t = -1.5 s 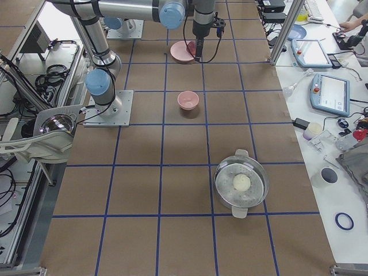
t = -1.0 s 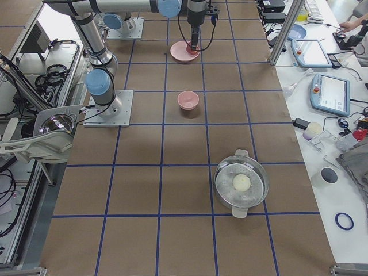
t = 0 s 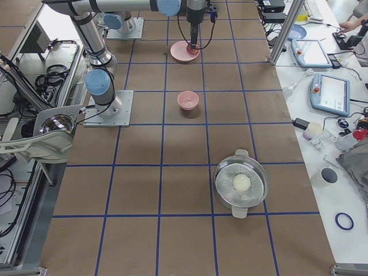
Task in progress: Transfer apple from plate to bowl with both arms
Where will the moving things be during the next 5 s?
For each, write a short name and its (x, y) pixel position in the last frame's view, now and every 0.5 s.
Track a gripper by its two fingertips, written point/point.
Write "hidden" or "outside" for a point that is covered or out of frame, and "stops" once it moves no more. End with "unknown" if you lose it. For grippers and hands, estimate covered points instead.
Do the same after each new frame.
robot's left gripper: outside outside outside outside outside outside outside outside outside outside/(194, 2) (195, 21)/(195, 30)
robot's right gripper: (194, 37)/(193, 48) (194, 37)/(194, 48) (194, 37)/(193, 49) (194, 37)/(193, 49) (194, 37)/(193, 49) (194, 38)/(193, 49) (194, 38)/(194, 49) (194, 38)/(194, 49) (195, 44)/(196, 56) (196, 74)/(196, 88) (195, 97)/(195, 111)

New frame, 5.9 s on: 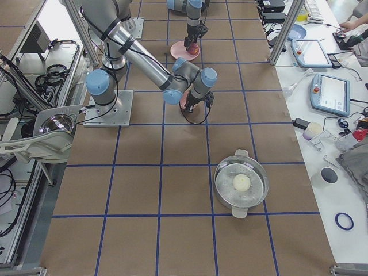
red apple: (193, 49) (194, 49) hidden hidden (198, 34) hidden hidden hidden hidden (190, 70) (190, 70)
pink bowl: (188, 100) (189, 94) (189, 79) (190, 71) stops
robot's left gripper: (195, 43)/(188, 50) (196, 46)/(189, 52) (198, 42)/(192, 48) (198, 34)/(197, 41) (197, 33)/(197, 40) (194, 40)/(196, 46) (188, 54)/(192, 61) (188, 64)/(192, 71) (188, 65)/(191, 72) (188, 63)/(191, 71) (189, 47)/(192, 55)
robot's right gripper: (185, 107)/(185, 111) (187, 105)/(187, 106) (191, 85)/(190, 86) (189, 78)/(189, 78) (188, 76)/(188, 78) (199, 70)/(197, 82) (199, 75)/(198, 87) (196, 75)/(195, 87) (199, 72)/(198, 85) (203, 69)/(201, 82) (206, 61)/(204, 74)

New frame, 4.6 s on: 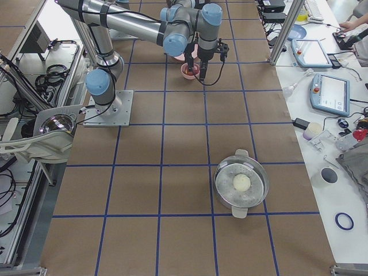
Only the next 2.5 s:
robot's left gripper: (188, 62)/(191, 71) (189, 44)/(191, 52) (181, 16)/(181, 24) outside/(188, 2) outside outside
robot's right gripper: (203, 68)/(201, 81) (207, 60)/(204, 73) (204, 45)/(203, 56) (202, 39)/(200, 50) (199, 34)/(199, 46) (198, 35)/(195, 47)

